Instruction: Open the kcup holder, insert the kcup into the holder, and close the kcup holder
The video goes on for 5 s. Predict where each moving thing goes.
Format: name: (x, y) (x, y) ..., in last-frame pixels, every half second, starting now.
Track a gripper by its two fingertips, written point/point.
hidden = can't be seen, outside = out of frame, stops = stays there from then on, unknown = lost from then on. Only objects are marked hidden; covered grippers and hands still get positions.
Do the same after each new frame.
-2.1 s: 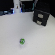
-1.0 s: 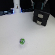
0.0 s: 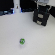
black k-cup holder drawer with silver handle: (41, 14) (41, 14) (41, 14) (41, 14) (41, 14) (41, 15) (41, 16) (41, 16) (41, 18) (40, 19) (40, 20)
robot gripper: (38, 12)/(46, 14) (39, 14)/(46, 16) (37, 16)/(44, 18) (37, 16)/(44, 18) (38, 16)/(43, 18) (38, 17)/(43, 19) (37, 19)/(43, 20) (37, 20)/(42, 22) (36, 22)/(42, 24) (35, 24)/(42, 26) (34, 26)/(41, 29)

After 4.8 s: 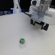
white k-cup with green lid: (22, 43) (22, 43) (22, 43) (22, 43) (22, 43) (22, 43) (22, 44) (22, 44) (22, 44) (22, 43) (24, 40)
robot gripper: (35, 26)/(41, 28) (34, 27)/(41, 30) (30, 29)/(37, 34) (26, 31)/(32, 38) (24, 36)/(29, 46) (23, 40)/(26, 51) (23, 38)/(26, 50) (21, 40)/(23, 51) (21, 40)/(22, 50) (21, 41)/(22, 47) (24, 37)/(25, 43)

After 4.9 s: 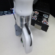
white k-cup with green lid: (23, 42) (29, 33) (34, 25) (38, 18) (41, 13) (43, 10) (42, 12) (41, 13) (41, 14) (41, 14) (41, 16)
robot gripper: (23, 39)/(24, 45) (27, 30)/(30, 35) (32, 21)/(36, 25) (35, 16)/(41, 18) (39, 12)/(44, 14) (41, 10)/(46, 11) (40, 11)/(45, 13) (39, 13)/(44, 14) (39, 13)/(44, 14) (39, 14)/(44, 15) (39, 15)/(44, 16)

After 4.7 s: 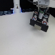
white k-cup with green lid: (41, 15) (40, 16) (40, 17) (40, 18) (40, 18) (40, 18) hidden hidden hidden hidden hidden
black k-cup holder drawer with silver handle: (40, 21) (40, 21) (40, 21) (40, 21) (40, 21) (40, 21) (40, 21) (40, 19) (41, 18) (41, 16) (41, 14)
robot gripper: (39, 14)/(44, 15) (38, 15)/(44, 16) (38, 17)/(44, 18) (37, 19)/(45, 20) (36, 21)/(45, 23) (35, 24)/(45, 27) (34, 26)/(43, 29) (34, 25)/(42, 27) (36, 23)/(43, 23) (38, 20)/(44, 20) (39, 19)/(45, 18)

